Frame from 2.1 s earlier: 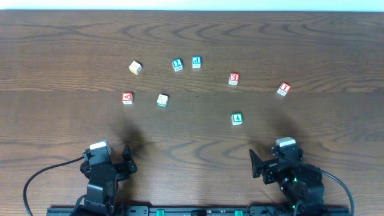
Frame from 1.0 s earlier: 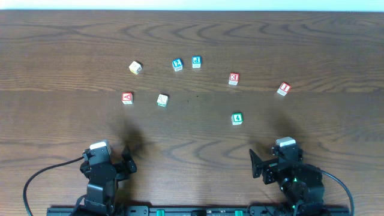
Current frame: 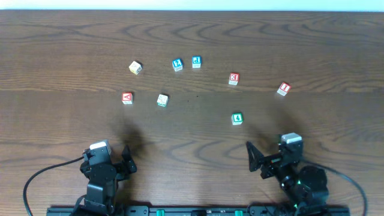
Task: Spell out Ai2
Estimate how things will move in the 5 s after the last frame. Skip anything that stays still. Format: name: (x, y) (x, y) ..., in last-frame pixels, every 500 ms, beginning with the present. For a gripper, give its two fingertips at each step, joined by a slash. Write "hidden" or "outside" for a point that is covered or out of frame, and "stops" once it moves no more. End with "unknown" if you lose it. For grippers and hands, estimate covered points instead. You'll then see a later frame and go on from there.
robot's right gripper: (248, 143)/(275, 137) (254, 126)/(272, 129) (270, 82)/(291, 98) (277, 71)/(296, 87) (274, 82)/(290, 96) (277, 85)/(289, 94) (279, 87)/(288, 93) (281, 89)/(288, 93) (272, 56)/(279, 58) (202, 68)/(209, 68) (199, 89)/(205, 89)

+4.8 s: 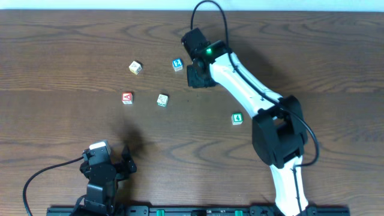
robot's right gripper: (198, 82)/(205, 82) (193, 95)/(200, 95) (192, 95)/(199, 94) (195, 97)/(201, 97) (194, 97)/(202, 97) (192, 96)/(205, 97) (176, 54)/(200, 51) (170, 68)/(192, 63) (163, 66)/(183, 58) (169, 67)/(184, 61) (174, 66)/(182, 63)

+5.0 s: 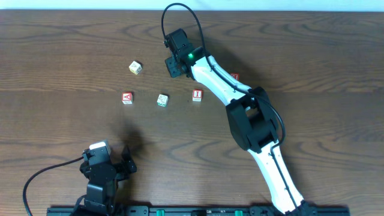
robot's right gripper: (174, 66)/(181, 63) (172, 55)/(179, 52) (180, 29)/(187, 26) (194, 55)/(201, 52) (209, 98)/(216, 97) (206, 94)/(213, 95) (208, 93)/(215, 94) (208, 94)/(214, 95) (206, 94)/(216, 96) (206, 91)/(216, 93) (210, 53)/(225, 55)

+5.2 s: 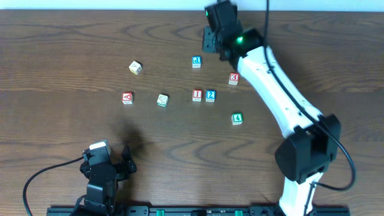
robot's left gripper: (98, 154)/(126, 147) (98, 153)/(126, 147) (98, 153)/(126, 147) (123, 150)/(145, 144) (118, 142)/(143, 139) (103, 97)/(134, 94) (114, 105)/(138, 90) (127, 116)/(138, 94) (128, 105)/(128, 84) (128, 108)/(129, 88) (125, 105)/(127, 88)
robot's right gripper: (208, 35)/(226, 37) (211, 79)/(239, 72) (221, 139)/(256, 127) (216, 143)/(250, 131) (209, 136)/(243, 123) (209, 126)/(244, 113) (223, 111)/(260, 102) stops

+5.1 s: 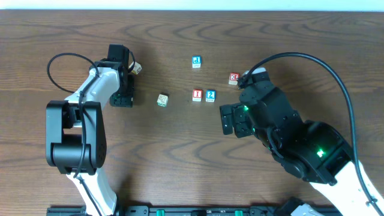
red letter A block: hidden hidden (130, 97) hidden hidden hidden hidden (185, 96) stops
robot's left gripper: (125, 103)/(127, 89) (128, 100)/(129, 93) (128, 99)/(130, 93) (139, 67)/(145, 62) (178, 78)/(185, 79) (177, 92)/(184, 93) (181, 94)/(188, 95) (182, 96)/(189, 96) (180, 95)/(190, 96) (178, 87)/(190, 88) (180, 71)/(181, 71)
robot's right gripper: (223, 108)/(260, 99) (222, 108)/(258, 99) (221, 107)/(258, 98) (252, 89)/(291, 87) (291, 85)/(331, 91) (287, 86)/(325, 91) (286, 87)/(324, 92) (285, 87)/(324, 92) (284, 88)/(322, 92) (282, 89)/(320, 93) (280, 89)/(286, 89)

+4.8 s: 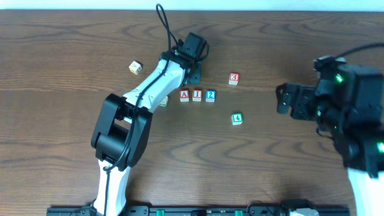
white and green picture block: (163, 100) (163, 100) (163, 100) (161, 111) stops
robot's left gripper: (179, 75)/(192, 76) (157, 74)/(158, 74) (166, 91)/(166, 91) (169, 101)/(169, 101) (166, 90)/(167, 90) (172, 95)/(173, 95) (175, 93)/(175, 93) (177, 93)/(177, 93) (179, 94)/(179, 94) stops
robot's right gripper: (278, 88)/(314, 92) (258, 88)/(258, 88) (248, 90)/(248, 90) (247, 89)/(247, 89) (233, 94)/(233, 94) (227, 93)/(227, 93) (223, 94)/(223, 94) (220, 95)/(220, 95) (218, 97)/(218, 97) (214, 97)/(214, 97) (213, 96)/(213, 96)

